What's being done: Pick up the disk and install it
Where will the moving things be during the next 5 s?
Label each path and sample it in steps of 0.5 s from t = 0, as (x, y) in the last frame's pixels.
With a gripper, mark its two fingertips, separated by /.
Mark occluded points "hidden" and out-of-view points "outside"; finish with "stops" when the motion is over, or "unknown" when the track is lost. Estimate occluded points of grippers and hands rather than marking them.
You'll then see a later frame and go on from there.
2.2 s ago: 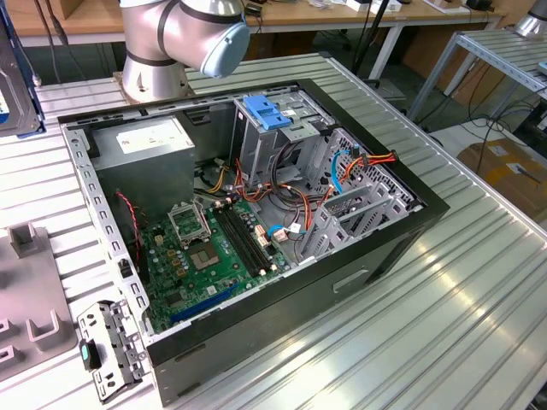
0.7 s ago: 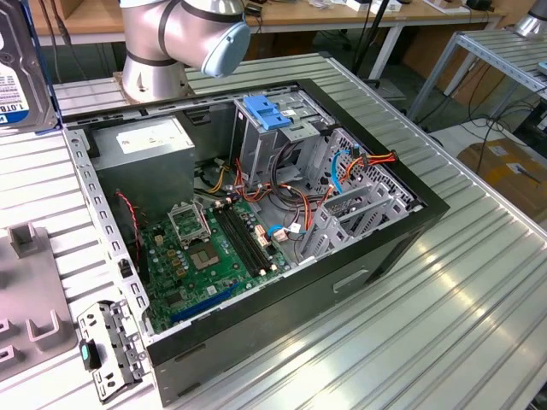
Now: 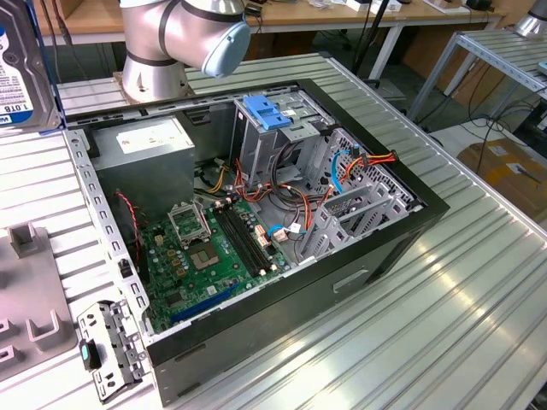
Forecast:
hard disk in blue caddy: (12, 68) (13, 70) (13, 72) (15, 75) (18, 79) (24, 82) (32, 83) (51, 83) (67, 83) (81, 83) (95, 82)
gripper: outside outside outside outside outside outside outside outside (12, 46)/(17, 62) (29, 47)/(35, 62) (42, 47)/(48, 62)

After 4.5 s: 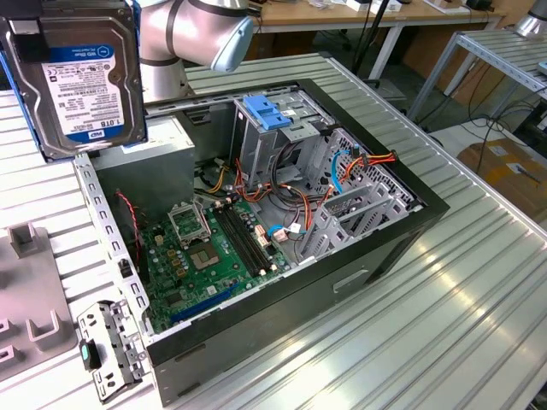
hard disk in blue caddy: (81, 83) (95, 82) (112, 80) (130, 79) (146, 77) (158, 77) (169, 78) (186, 78) (194, 78) stops
gripper: (29, 47)/(35, 62) (42, 47)/(48, 62) (69, 46)/(76, 60) (85, 45)/(93, 59) (110, 44)/(118, 57) (123, 44)/(132, 57) (132, 47)/(141, 60) (151, 49)/(161, 62) (164, 49)/(174, 61) stops

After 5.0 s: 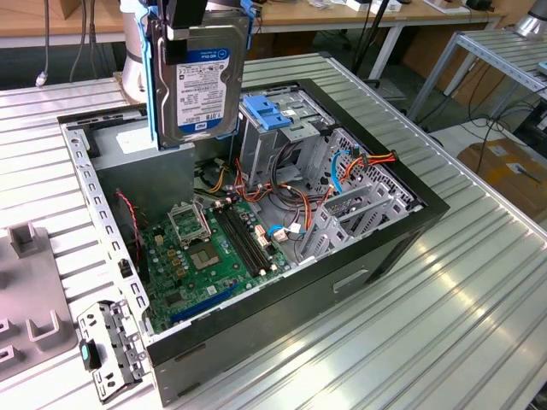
hard disk in blue caddy: (196, 79) (197, 79) (197, 81) (200, 84) (203, 86) (205, 90) (207, 92) (209, 95) (212, 98) (214, 101) (218, 105)
gripper: (165, 49)/(175, 62) (166, 50)/(176, 62) (167, 51)/(177, 64) (169, 54)/(180, 67) (171, 57)/(182, 70) (173, 60)/(184, 73) (176, 63)/(187, 77) (178, 65)/(189, 79) (179, 68)/(191, 82) (182, 70)/(193, 85) (185, 75)/(197, 90)

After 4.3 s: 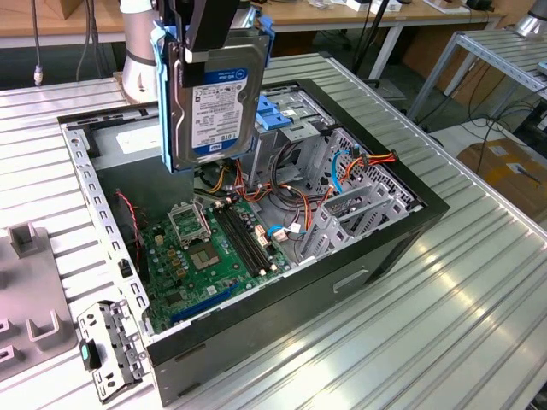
hard disk in blue caddy: (213, 99) (217, 104) (221, 108) (224, 113) (228, 117) (234, 118) (240, 117) (246, 117) (252, 116) (259, 115) (265, 115)
gripper: (181, 69)/(192, 84) (184, 73)/(196, 88) (187, 78)/(200, 93) (191, 83)/(204, 98) (195, 87)/(207, 103) (196, 90)/(210, 106) (199, 90)/(213, 106) (209, 89)/(223, 104) (222, 87)/(236, 102) (236, 85)/(250, 100) (238, 85)/(252, 100)

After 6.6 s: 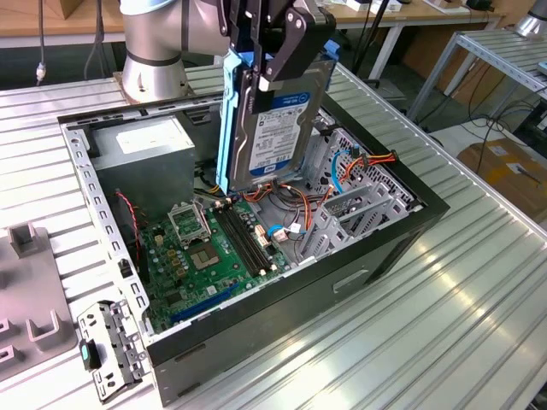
hard disk in blue caddy: (273, 121) (281, 121) (288, 121) (295, 121) (303, 122) (310, 122) (318, 123) (323, 127) (330, 136) stops
gripper: (246, 94)/(260, 109) (251, 96)/(266, 112) (260, 95)/(275, 110) (270, 94)/(285, 109) (281, 92)/(296, 107) (291, 91)/(307, 105) (297, 92)/(313, 107) (302, 99)/(318, 114) (310, 108)/(326, 124) (313, 112)/(330, 128) (313, 112)/(330, 128)

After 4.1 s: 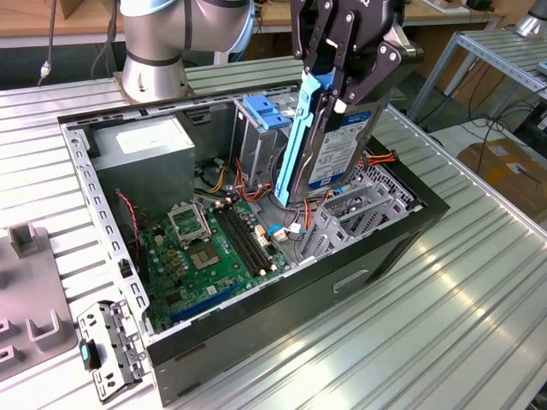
hard disk in blue caddy: (332, 138) (332, 139) (332, 139) (332, 139) (335, 139) (338, 138) (341, 137) (344, 137) (346, 136) stops
gripper: (311, 110)/(328, 125) (313, 112)/(330, 128) (313, 112)/(330, 128) (313, 112)/(330, 128) (316, 112)/(333, 128) (320, 112)/(337, 127) (322, 111)/(339, 127) (325, 111)/(342, 126) (329, 110)/(346, 126) stops

